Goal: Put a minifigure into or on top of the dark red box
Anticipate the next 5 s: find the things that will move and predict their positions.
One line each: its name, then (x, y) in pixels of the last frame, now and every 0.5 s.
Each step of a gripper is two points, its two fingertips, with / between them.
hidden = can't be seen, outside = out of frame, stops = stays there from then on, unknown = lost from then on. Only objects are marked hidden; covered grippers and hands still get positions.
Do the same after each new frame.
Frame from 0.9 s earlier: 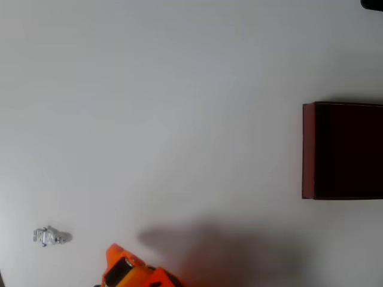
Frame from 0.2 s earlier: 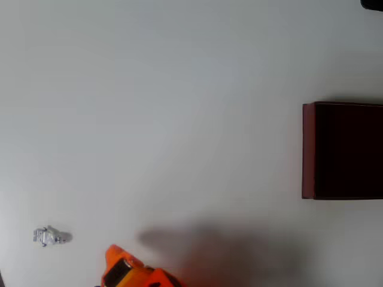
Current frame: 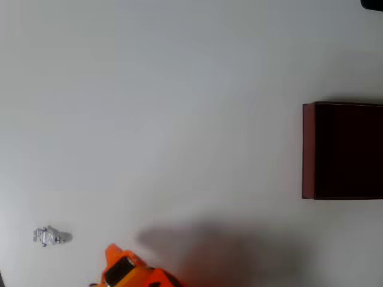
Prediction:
small grey-white minifigure: (49, 236) (49, 236) (49, 236) (49, 236) (49, 236) hidden hidden hidden hidden hidden (120, 247)
orange gripper: (113, 244)/(108, 251) (89, 240)/(90, 255) (100, 251)/(96, 266) (47, 231)/(45, 251) (45, 228)/(41, 249) (47, 223)/(43, 247) (52, 221)/(45, 245) (53, 226)/(47, 244) (73, 232)/(69, 246) (109, 236)/(104, 249) (159, 230)/(154, 244)

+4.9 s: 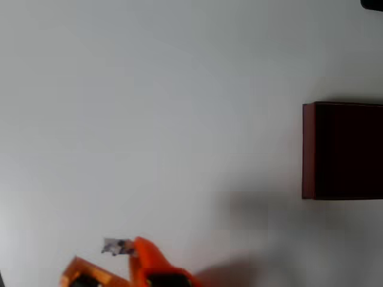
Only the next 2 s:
small grey-white minifigure: (120, 247) hidden hidden (372, 152) (372, 152)
orange gripper: (138, 239)/(132, 252) (246, 195)/(246, 210) (355, 152)/(360, 168) (350, 143)/(360, 160) (167, 197)/(170, 211)

